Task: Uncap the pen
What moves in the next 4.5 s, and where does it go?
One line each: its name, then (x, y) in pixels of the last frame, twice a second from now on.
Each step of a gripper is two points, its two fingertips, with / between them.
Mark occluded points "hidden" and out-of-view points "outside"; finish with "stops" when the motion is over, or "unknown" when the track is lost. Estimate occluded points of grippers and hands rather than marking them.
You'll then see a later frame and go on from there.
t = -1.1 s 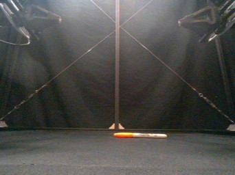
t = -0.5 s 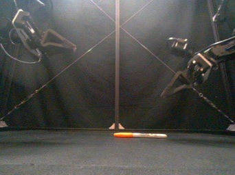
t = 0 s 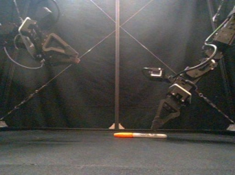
orange pen cap: (123, 135) (110, 120) (96, 105) (87, 94) (84, 88) (84, 88) (82, 89) (77, 88) (70, 84) (69, 82)
gray pen body with orange tip: (143, 136) (130, 121) (116, 107) (108, 96) (105, 90) (105, 89) (111, 91) (119, 92) (130, 89) (131, 88)
robot's left gripper: (74, 58)/(71, 49) (75, 60)/(71, 48) (78, 62)/(74, 51) (80, 74)/(76, 65) (83, 88)/(79, 81) (84, 89)/(81, 83) (84, 88)/(82, 84) (77, 89)/(75, 85) (70, 83)/(67, 78) (70, 83)/(67, 78)
robot's right gripper: (154, 119)/(154, 121) (151, 129)/(151, 129) (131, 106)/(130, 107) (115, 87)/(115, 89) (114, 81)/(114, 84) (114, 81)/(114, 83) (118, 85)/(118, 87) (129, 84)/(128, 86) (139, 80)/(138, 83) (140, 80)/(138, 83)

